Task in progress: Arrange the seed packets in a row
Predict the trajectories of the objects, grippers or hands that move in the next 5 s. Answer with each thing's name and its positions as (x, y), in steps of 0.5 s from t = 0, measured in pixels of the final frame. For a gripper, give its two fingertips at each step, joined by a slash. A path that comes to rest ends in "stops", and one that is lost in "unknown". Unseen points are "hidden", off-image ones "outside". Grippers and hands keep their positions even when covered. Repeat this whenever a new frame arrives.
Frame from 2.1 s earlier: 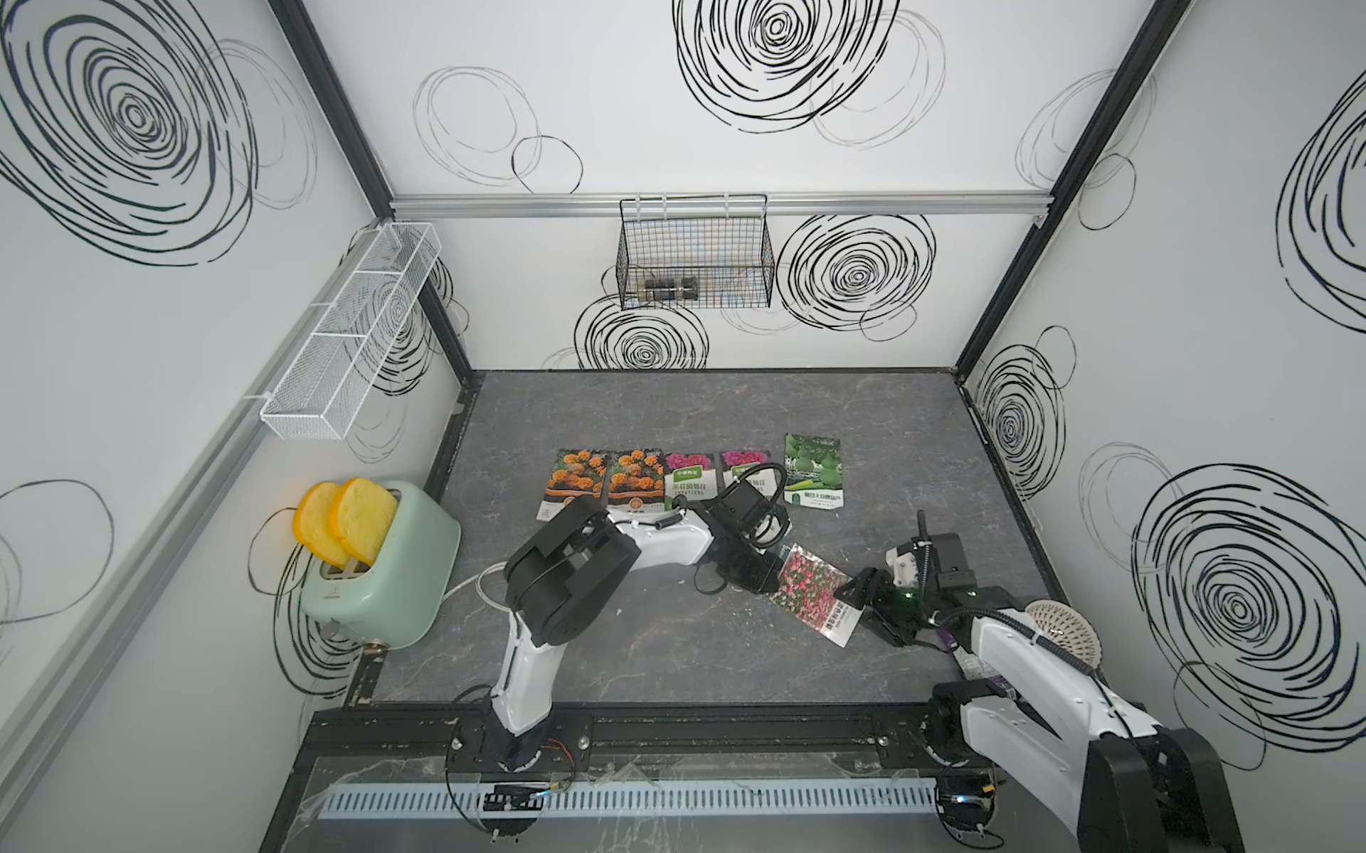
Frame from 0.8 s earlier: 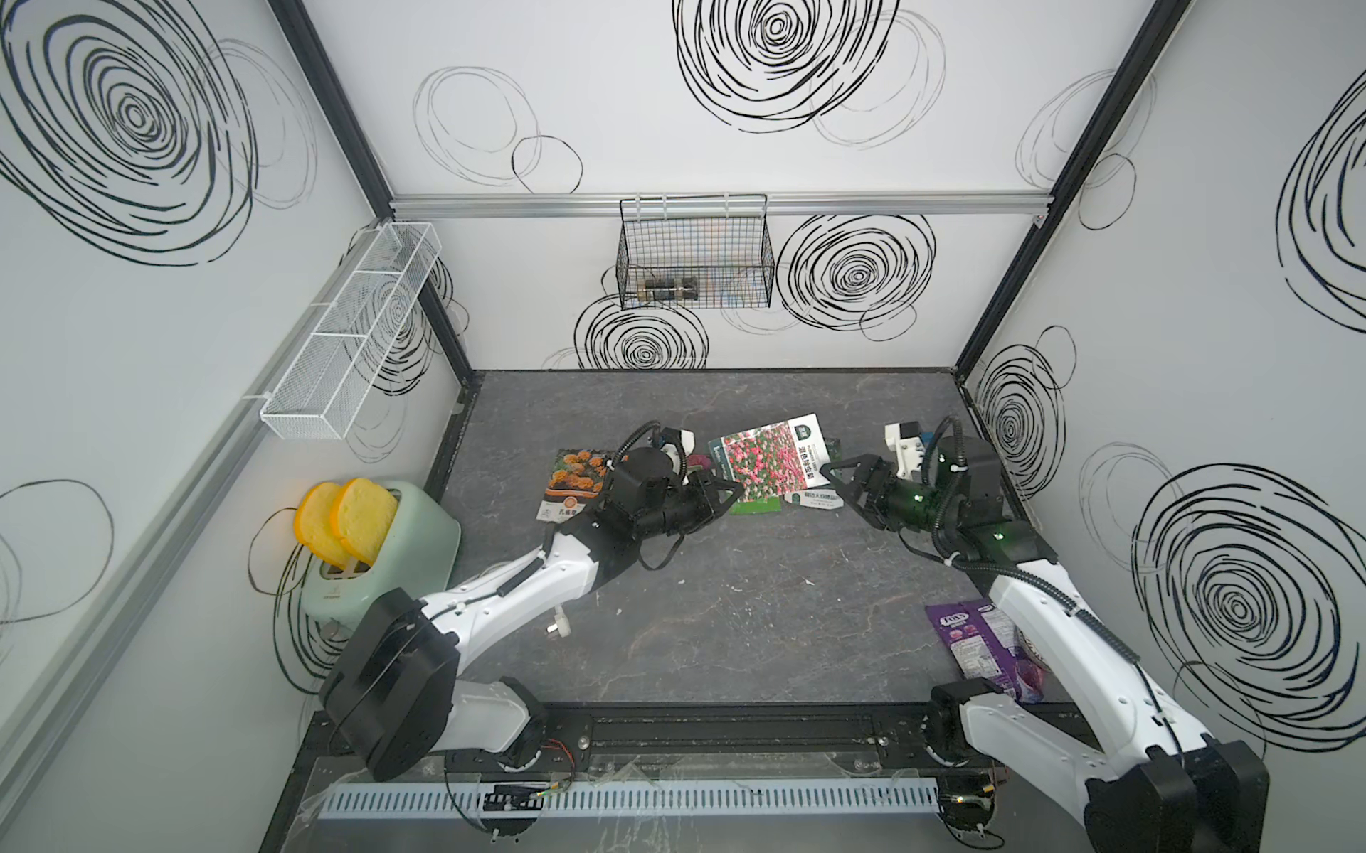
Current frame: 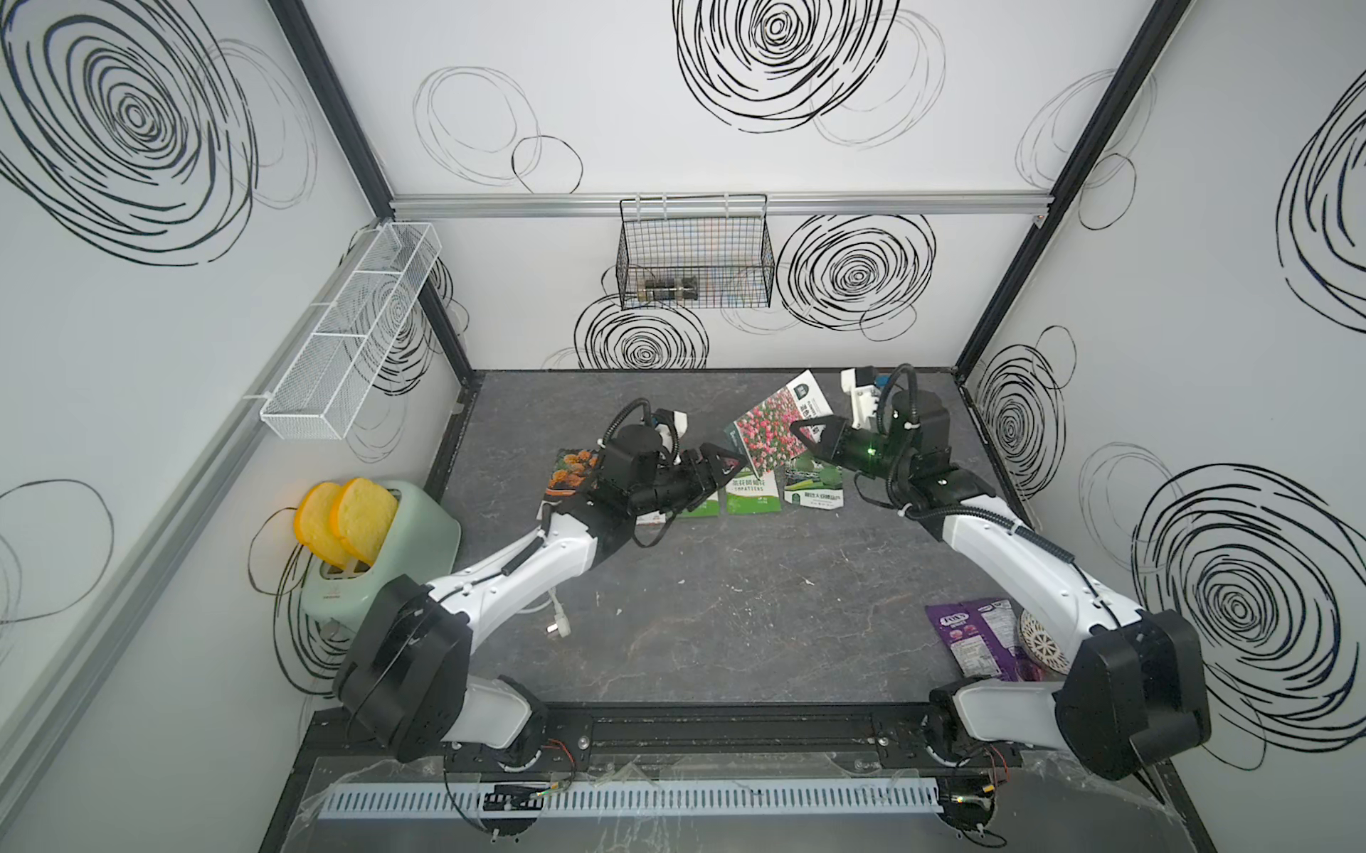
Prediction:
red flower seed packet: (781, 424) (762, 446) (738, 469) (740, 469) (745, 463) (807, 450) (852, 461) (846, 429) (836, 419) (841, 426) (841, 433)
left gripper: (745, 465)/(732, 448) (668, 463)/(683, 435) (700, 476)/(702, 463) (716, 479)/(715, 472) (719, 476)/(719, 469) (785, 463)/(783, 456) (839, 476)/(837, 470) (833, 446)/(831, 439) (822, 436)/(820, 430) (826, 445)/(824, 438) (826, 454)/(824, 448)
right gripper: (790, 426)/(807, 444) (775, 441)/(781, 448) (751, 463)/(758, 469) (749, 463)/(756, 469) (751, 458)/(760, 467) (841, 414)/(854, 446) (863, 440)/(874, 471) (857, 459)/(871, 491) (857, 468)/(872, 501) (864, 453)/(878, 481) (867, 437)/(884, 458)

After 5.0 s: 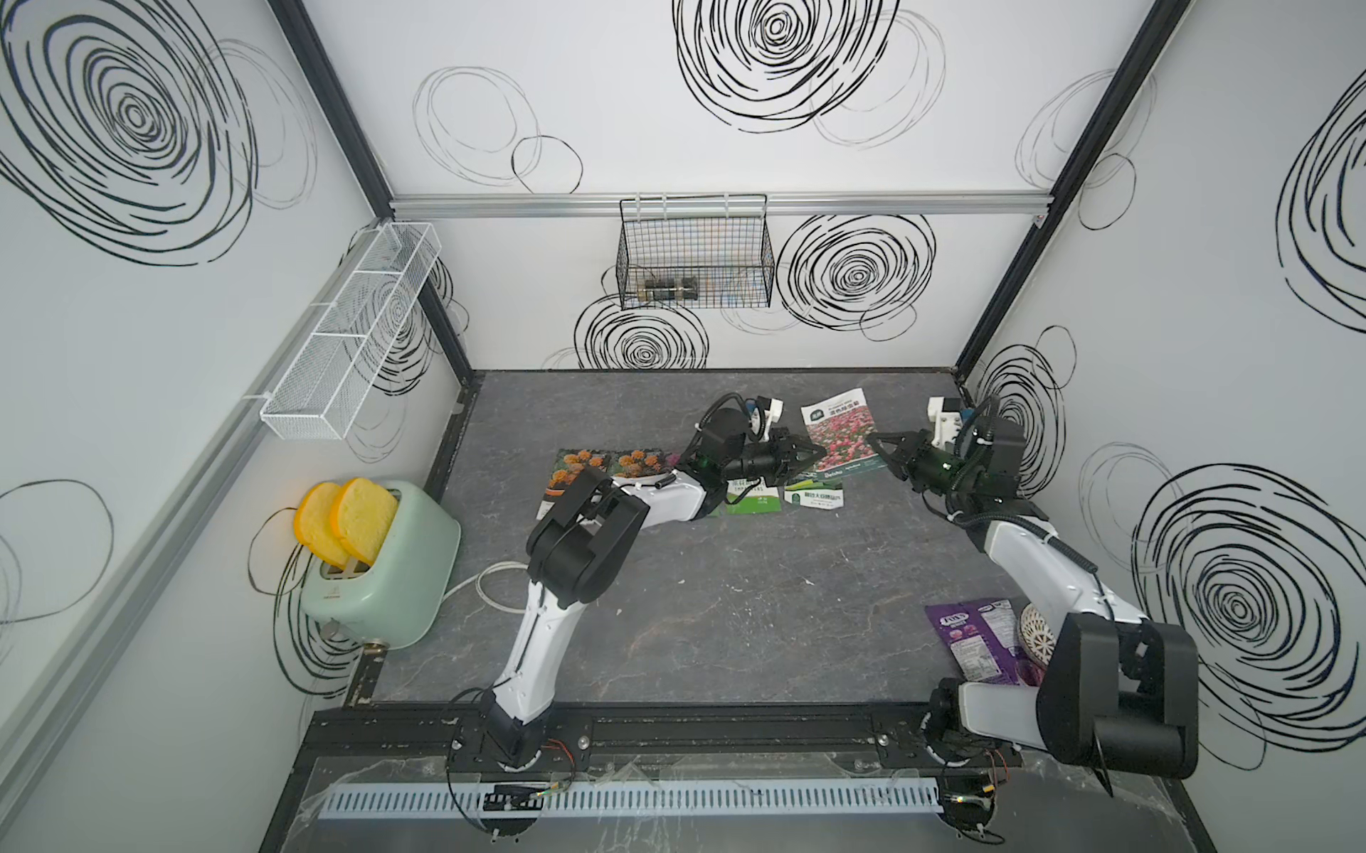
red flower seed packet: (841, 433) (856, 444) (871, 448) (875, 457) stops
left gripper: (826, 454)/(824, 448) (815, 469)/(824, 441) (766, 478)/(783, 452) (757, 478)/(774, 454) (756, 479)/(773, 455) (755, 480)/(772, 456) (754, 480)/(772, 456) (754, 480)/(771, 456) (751, 481)/(769, 460) (743, 488)/(758, 470) (737, 496)/(750, 479)
right gripper: (867, 437)/(884, 458) (873, 444)/(879, 452) (886, 446)/(890, 452) (892, 453)/(896, 459) (894, 468)/(899, 474) (892, 474)/(897, 481) (887, 470)/(893, 477) (882, 466)/(889, 474) (881, 443)/(893, 456) (865, 441)/(885, 459) (855, 454)/(879, 471)

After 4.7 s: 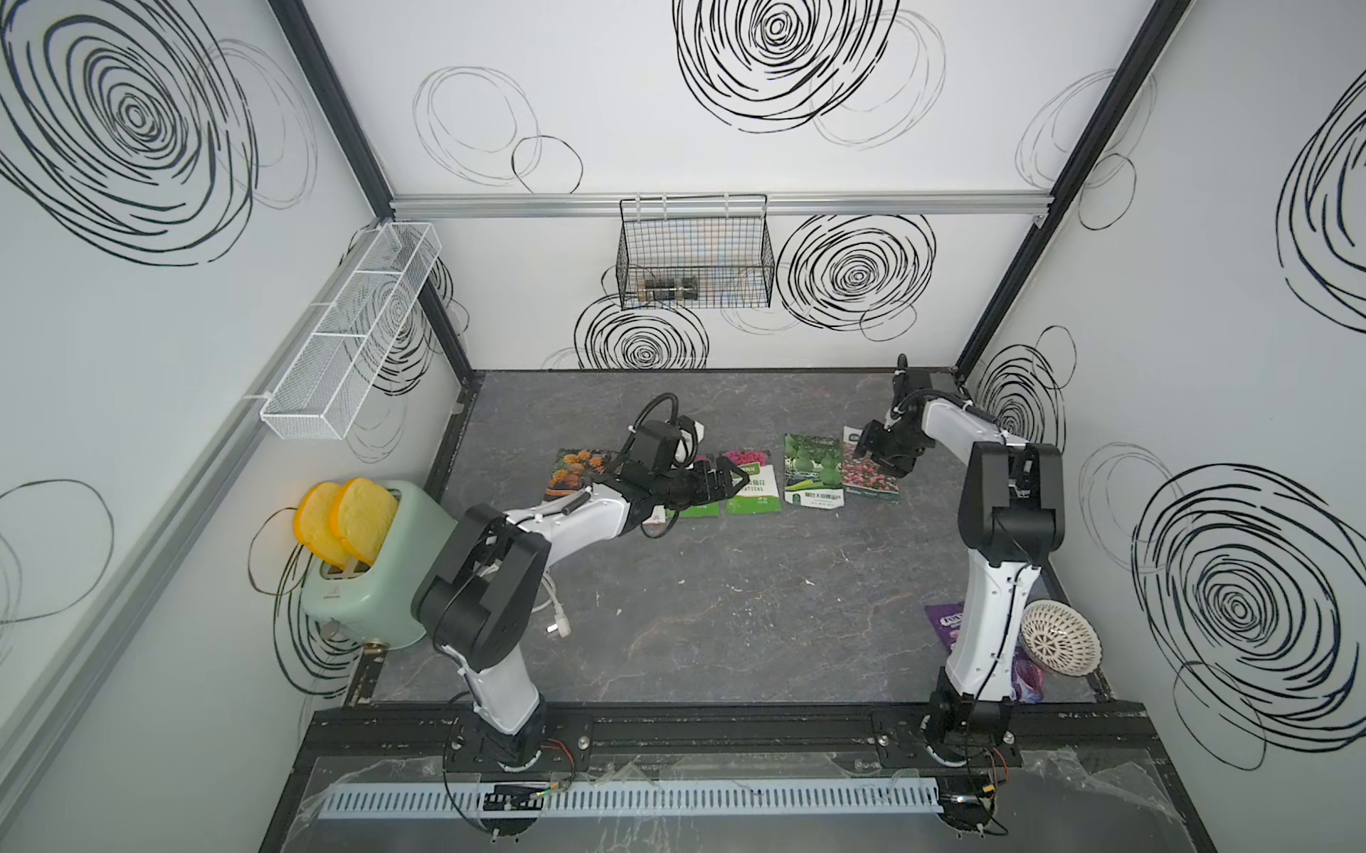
left gripper: (738, 493)/(751, 476) (735, 498)/(749, 481) (732, 503)/(747, 486) (721, 501)/(736, 483) (709, 498)/(724, 480) (702, 497)/(717, 478) (699, 502)/(714, 482) (698, 503)/(713, 484) (691, 494)/(706, 475) stops
right gripper: (854, 450)/(877, 469) (856, 457)/(879, 472) (858, 465)/(881, 476) (832, 468)/(856, 480) (805, 471)/(831, 484) (791, 485)/(818, 493) (792, 497)/(821, 500) (797, 499)/(827, 501) (782, 455)/(808, 468) (786, 439)/(813, 453) (803, 426)/(831, 442)

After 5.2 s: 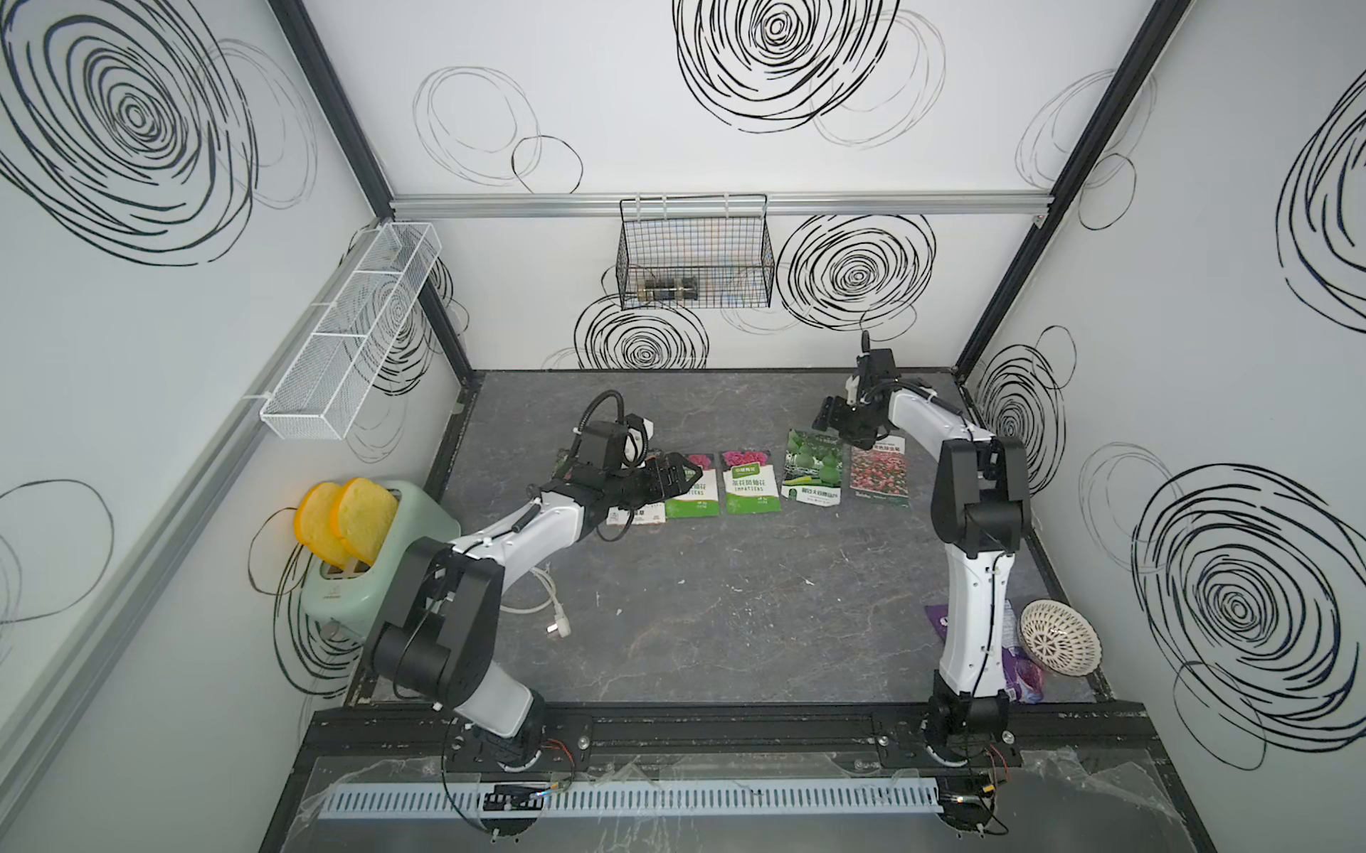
right gripper: (813, 422)/(841, 439) (817, 429)/(845, 444) (815, 424)/(843, 439) (833, 414)/(860, 431) (852, 404)/(878, 422) (871, 398)/(897, 417) (892, 424)/(918, 444) (878, 421)/(903, 439) (868, 421)/(894, 438) stops

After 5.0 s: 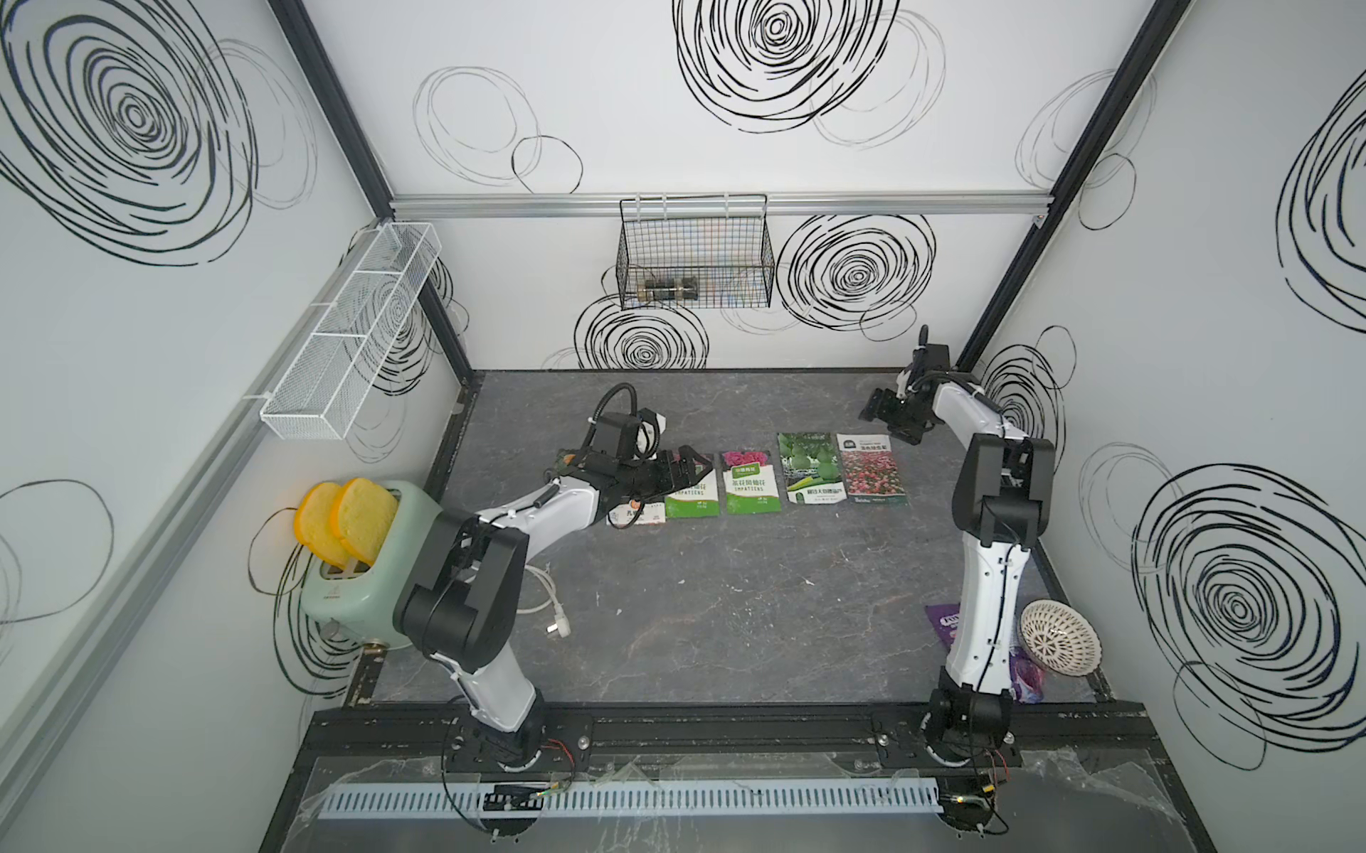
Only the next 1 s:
left gripper: (698, 482)/(713, 463) (619, 446)/(625, 422) (591, 503)/(589, 473)
right gripper: (860, 414)/(888, 431) (881, 439)/(894, 465) (860, 499)/(867, 527)

